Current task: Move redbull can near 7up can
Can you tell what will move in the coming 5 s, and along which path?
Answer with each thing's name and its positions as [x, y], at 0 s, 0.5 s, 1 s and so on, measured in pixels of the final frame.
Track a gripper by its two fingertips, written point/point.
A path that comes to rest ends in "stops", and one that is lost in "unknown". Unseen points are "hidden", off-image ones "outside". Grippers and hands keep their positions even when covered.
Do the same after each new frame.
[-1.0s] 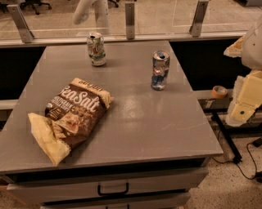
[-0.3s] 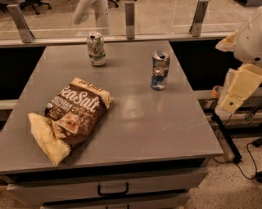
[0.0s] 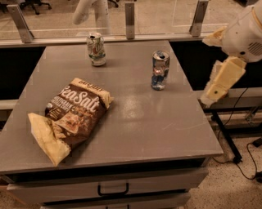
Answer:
blue and silver Red Bull can: [160, 70] [160, 70] [160, 70] [160, 70] [160, 70] [160, 70] [155, 66] [146, 59] [134, 49] [123, 50] [115, 52]
robot gripper: [204, 102]/[203, 40] [188, 96]/[190, 46] [179, 93]/[183, 48] [175, 93]/[179, 49] [170, 92]/[174, 50] [158, 86]/[161, 56] [148, 75]/[152, 55] [138, 64]/[142, 49] [126, 52]/[131, 41] [115, 53]/[119, 42] [107, 53]/[111, 43]

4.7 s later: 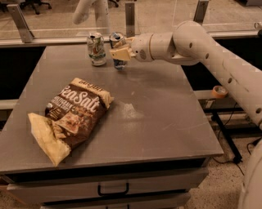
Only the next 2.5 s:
blue and silver Red Bull can: [119, 51] [113, 52] [109, 54] stops
robot gripper: [111, 53]/[115, 43] [105, 54]/[109, 44] [100, 55]/[105, 45] [97, 60]/[105, 40] [104, 60]/[116, 35] [126, 57]/[137, 31]

